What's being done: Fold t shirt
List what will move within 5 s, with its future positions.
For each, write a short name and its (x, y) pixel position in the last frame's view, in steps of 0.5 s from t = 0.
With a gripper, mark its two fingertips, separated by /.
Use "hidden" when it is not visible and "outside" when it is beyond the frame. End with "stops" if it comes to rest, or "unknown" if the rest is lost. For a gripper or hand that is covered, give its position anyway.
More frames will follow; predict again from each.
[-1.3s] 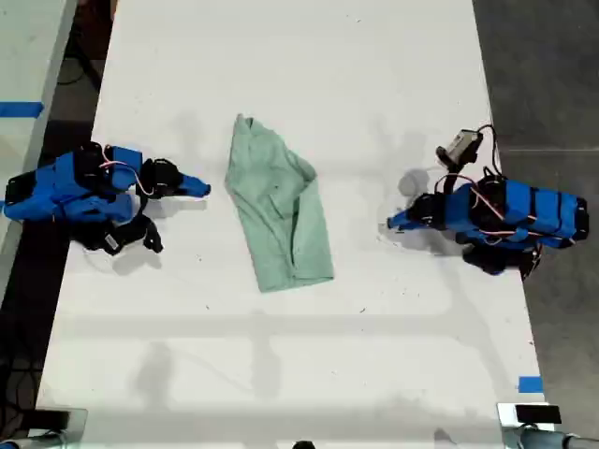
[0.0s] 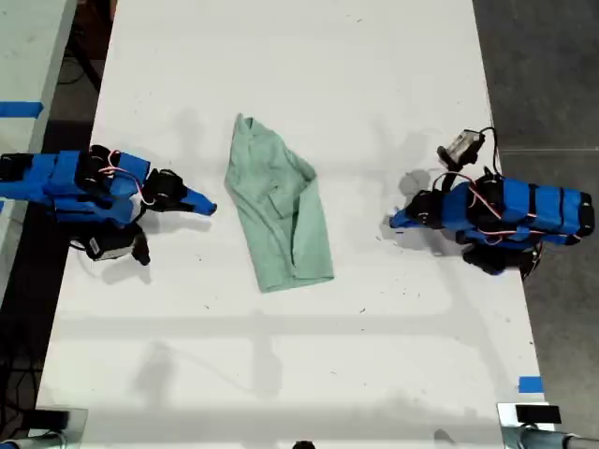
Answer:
green t-shirt: (280, 209) (280, 209) (281, 214) (274, 213) (274, 207) (276, 199) (278, 191) stops
robot's left gripper: (217, 210)/(217, 210) (264, 269)/(276, 269) (279, 287)/(279, 287) (259, 290)/(260, 290) (260, 162)/(269, 158) (219, 124)/(222, 122) (207, 223)/(207, 223) (201, 237)/(205, 235) stops
robot's right gripper: (394, 220)/(395, 221) (345, 237)/(360, 240) (323, 258)/(325, 258) (298, 277)/(300, 276) (307, 155)/(320, 163) (390, 145)/(392, 148) (386, 219)/(388, 220) (397, 230)/(406, 233) stops

